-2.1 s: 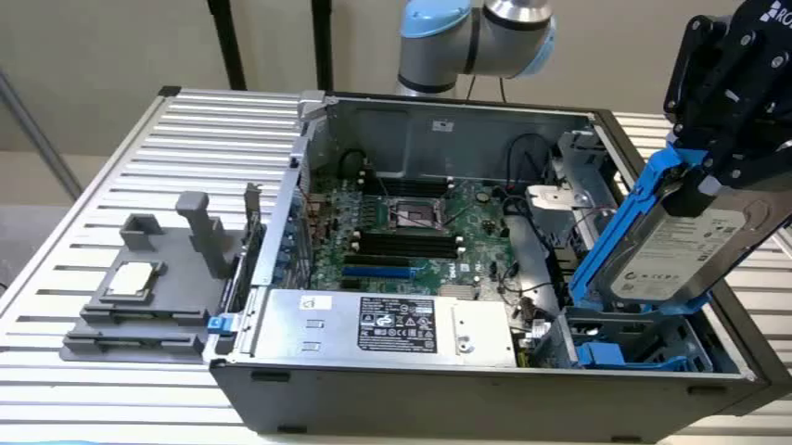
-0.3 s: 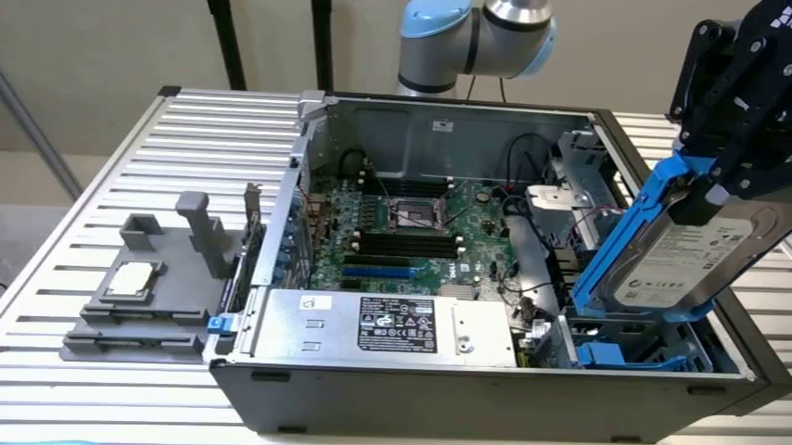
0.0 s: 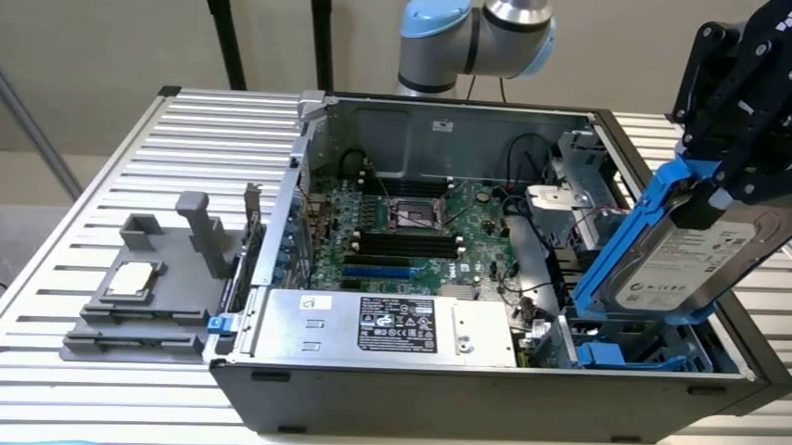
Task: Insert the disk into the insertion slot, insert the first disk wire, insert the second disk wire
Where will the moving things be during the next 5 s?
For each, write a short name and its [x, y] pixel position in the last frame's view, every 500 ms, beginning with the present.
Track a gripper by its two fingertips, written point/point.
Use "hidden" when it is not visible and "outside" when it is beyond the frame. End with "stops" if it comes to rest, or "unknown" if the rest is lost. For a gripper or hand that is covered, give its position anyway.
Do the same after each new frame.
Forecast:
hard disk in blue caddy: [689, 244] [690, 247] [687, 250] [687, 255] [688, 259] [688, 261] [687, 262] [685, 264] [683, 265] stops
gripper: [673, 196]/[689, 220] [674, 199]/[691, 224] [672, 204]/[688, 229] [672, 214]/[689, 240] [673, 219]/[690, 245] [674, 221]/[692, 247] [673, 222]/[691, 249] [673, 225]/[690, 251] [671, 227]/[688, 254] [669, 228]/[685, 255] [672, 233]/[688, 261]

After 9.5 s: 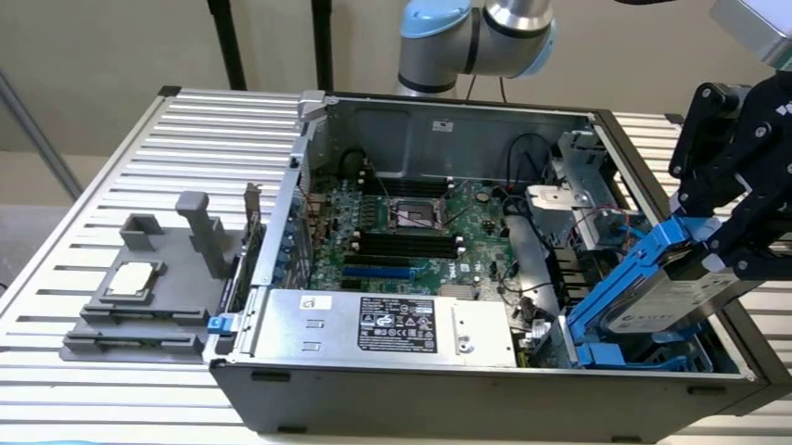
hard disk in blue caddy: [673, 277] [670, 278] [668, 279] [666, 279] [665, 279] [658, 287] [630, 328] [623, 338] stops
gripper: [666, 242]/[682, 270] [664, 244]/[679, 272] [661, 246]/[677, 274] [659, 247]/[674, 274] [658, 245]/[673, 273] [656, 245]/[671, 272] [654, 240]/[675, 277] [654, 240]/[675, 277] [663, 240]/[684, 277] [674, 248]/[687, 270] [681, 258]/[682, 260]

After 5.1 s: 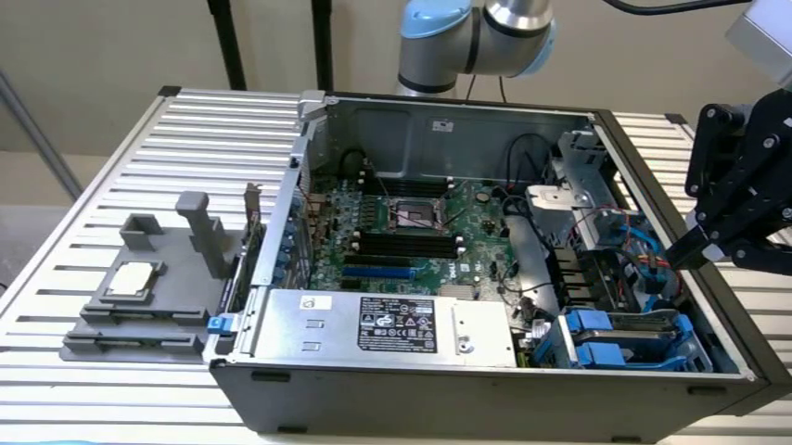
gripper: [682, 259]/[682, 259] [682, 259]/[682, 259] [682, 259]/[682, 259] [682, 259]/[682, 259] [700, 260]/[700, 261] [709, 268]/[710, 269] [707, 275]/[707, 276] [699, 281]/[699, 281] [688, 280]/[688, 281] [681, 276]/[682, 276] [675, 272]/[676, 273]

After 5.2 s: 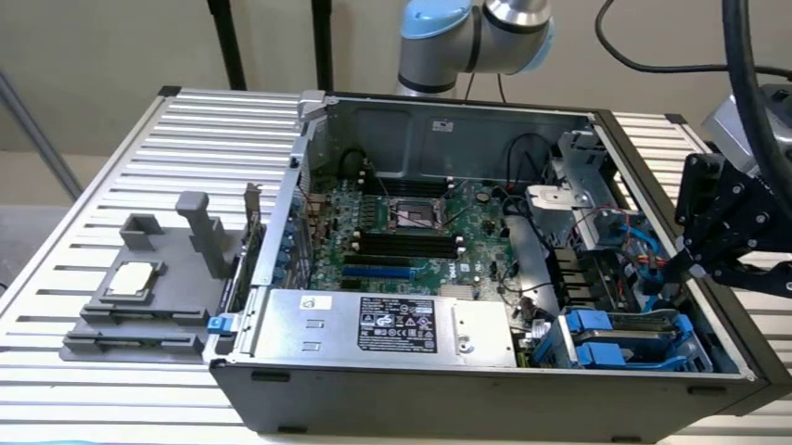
gripper: [672, 274]/[673, 274] [665, 276]/[665, 277] [652, 268]/[656, 276] [640, 262]/[651, 282] [629, 262]/[640, 282] [631, 269]/[642, 290] [638, 283]/[650, 305] [648, 294]/[660, 317] [663, 294]/[675, 317] stops

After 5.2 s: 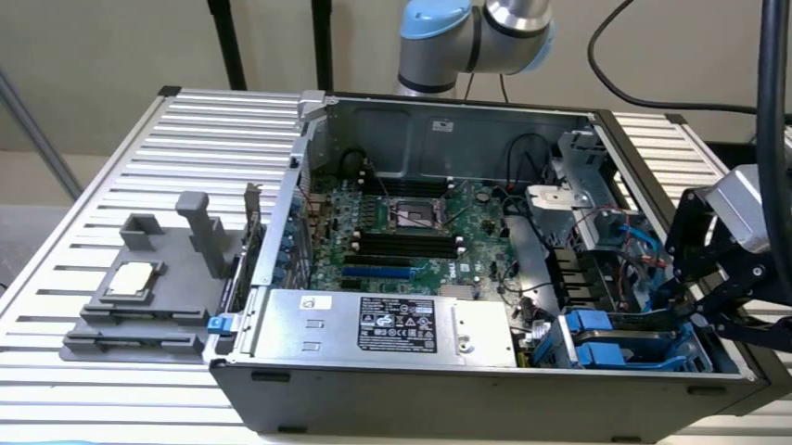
gripper: [661, 296]/[673, 318] [661, 295]/[674, 318] [660, 295]/[673, 317] [660, 295]/[672, 316] [663, 301]/[667, 308] [659, 299]/[663, 306] [646, 297]/[651, 304] [636, 295]/[640, 303] stops

